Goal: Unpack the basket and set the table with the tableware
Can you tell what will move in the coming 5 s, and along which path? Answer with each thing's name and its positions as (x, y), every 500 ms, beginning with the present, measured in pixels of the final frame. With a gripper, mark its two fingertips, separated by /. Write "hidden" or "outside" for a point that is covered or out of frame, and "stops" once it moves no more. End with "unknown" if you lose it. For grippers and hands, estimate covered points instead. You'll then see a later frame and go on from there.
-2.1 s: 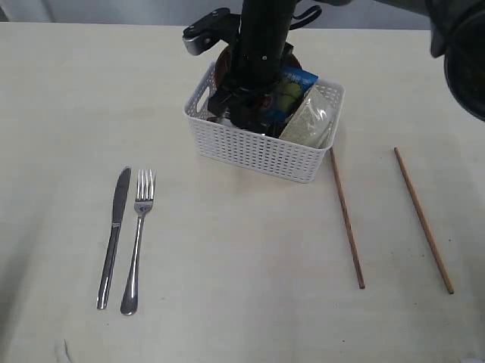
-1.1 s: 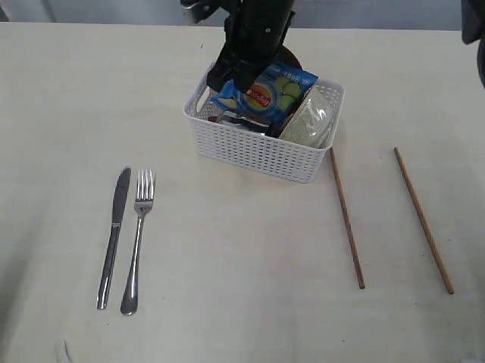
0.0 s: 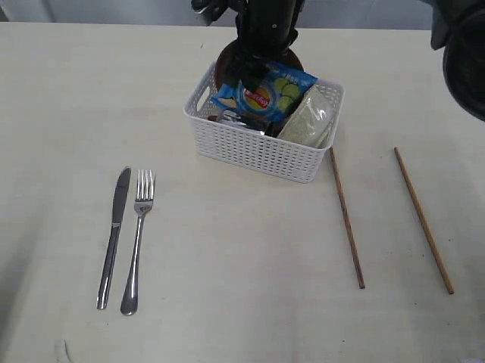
blue chip bag: (265, 94) (268, 86) (301, 12) (454, 62) (411, 91) (409, 112) stops
brown round plate: (258, 80) (264, 77) (264, 75) (262, 80) (262, 80) (262, 80) (262, 80) (262, 80) (262, 80) (262, 78) (265, 43)
white plastic basket: (264, 120) (264, 116) (264, 116) (264, 116) (264, 116) (264, 116) (264, 116) (264, 116) (264, 116) (264, 114) (264, 110)
steel cup: (244, 125) (242, 119) (242, 119) (242, 119) (242, 119) (242, 119) (242, 119) (242, 119) (242, 119) (242, 116) (242, 110)
dark wooden spoon: (254, 130) (256, 124) (256, 124) (256, 124) (256, 124) (256, 124) (256, 124) (256, 124) (256, 124) (256, 122) (261, 119)
robot's right gripper: (249, 89)/(269, 66) (257, 76)/(259, 74) outside (458, 53)/(461, 53) (409, 73)/(430, 77) (389, 69)/(419, 77) (284, 15)/(312, 10) (269, 55)/(290, 44) (274, 70)/(292, 56) (278, 69)/(285, 64) (282, 26)/(288, 21)

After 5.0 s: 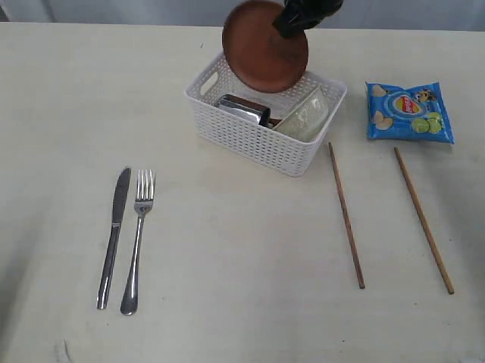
brown round plate: (265, 46) (268, 2) (274, 7) (251, 146) (241, 190) (230, 149) (229, 134) (215, 142) (200, 152) (200, 152) (210, 153)
pale ceramic bowl: (301, 120) (301, 120) (301, 120) hidden (304, 113) (309, 102) (313, 94) stops
white plastic basket: (264, 110) (264, 110) (264, 110) (264, 110) (269, 104) (277, 93) (289, 83) stops
steel cup: (242, 110) (242, 110) (242, 110) hidden (247, 103) (256, 89) (265, 78) (265, 78) (265, 78) hidden hidden
robot's right gripper: (281, 32)/(288, 26) outside outside (282, 146)/(291, 151) (267, 200)/(275, 206) (254, 148)/(261, 154) (248, 137)/(255, 144) (225, 128)/(242, 148) (242, 132)/(260, 151) (219, 154)/(221, 154) (156, 132)/(158, 131)

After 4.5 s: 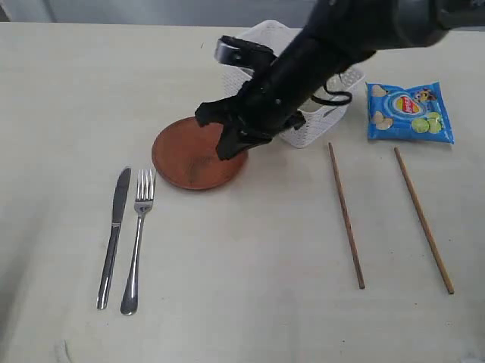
brown round plate: (200, 152) (210, 153) (220, 154) (228, 155) (228, 155) (229, 156) (219, 148) stops
robot's right gripper: (219, 154)/(221, 154) (156, 132)/(158, 131) (142, 147)/(144, 147) (173, 137)/(175, 136) (265, 158)/(266, 158) (276, 187)/(277, 187) (258, 178)/(258, 178) (201, 179)/(210, 176) (109, 235)/(147, 223) (72, 196)/(90, 191) (106, 144)/(106, 144)

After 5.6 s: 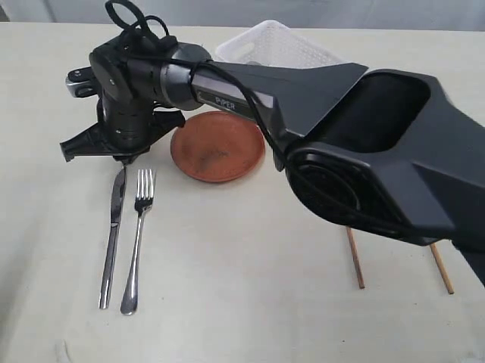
robot's right gripper: (124, 158)/(124, 158) (119, 161)/(119, 161) (126, 168)/(126, 168) (124, 154)/(124, 154) (133, 126)/(133, 126) (158, 111)/(158, 111) (299, 55)/(304, 55) (266, 38)/(295, 39) (303, 60)/(308, 41) (331, 100)/(332, 72) (331, 96)/(327, 66)

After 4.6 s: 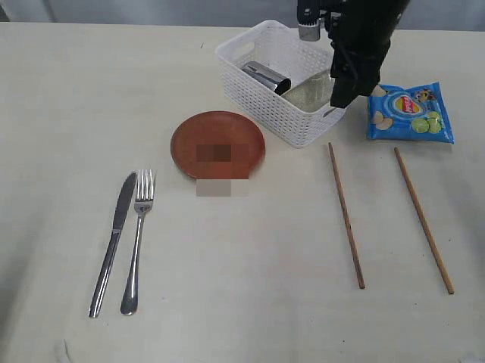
pale ceramic bowl: (313, 94) (313, 94) (311, 96) (309, 96) (309, 68) (303, 41) (294, 34) (276, 89) (256, 158) (236, 226) (226, 244)
dark wooden spoon: hidden hidden hidden (279, 74) (285, 56) (288, 79) (289, 85) stops
robot's right gripper: (334, 106)/(333, 79) (330, 93)/(326, 63) (328, 101)/(324, 72) (327, 89)/(326, 86) (330, 59)/(330, 58) (329, 29)/(329, 28) (317, 27)/(317, 25) (343, 116)/(343, 114) (305, 201)/(304, 198) (273, 245)/(272, 243) (269, 264)/(263, 252)

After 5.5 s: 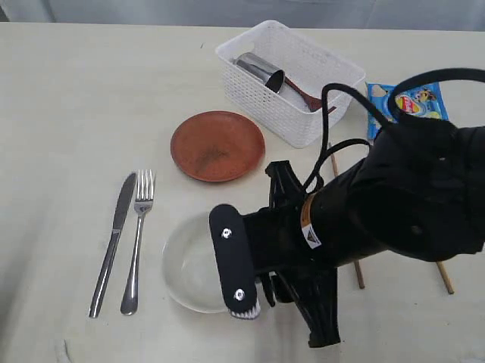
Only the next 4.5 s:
blue chip bag: (409, 112) (409, 112) (409, 112) (409, 113) (408, 114) (410, 78) (381, 39) (235, 87) (217, 117) (211, 133)
robot's right gripper: (275, 284)/(265, 242) (391, 122)/(426, 103) (464, 101)/outside (438, 94)/(460, 104) (419, 112)/(432, 118) (444, 71)/(445, 71) (422, 22)/(422, 22) (265, 73)/(265, 74) (235, 117)/(235, 117) (230, 118)/(233, 120)

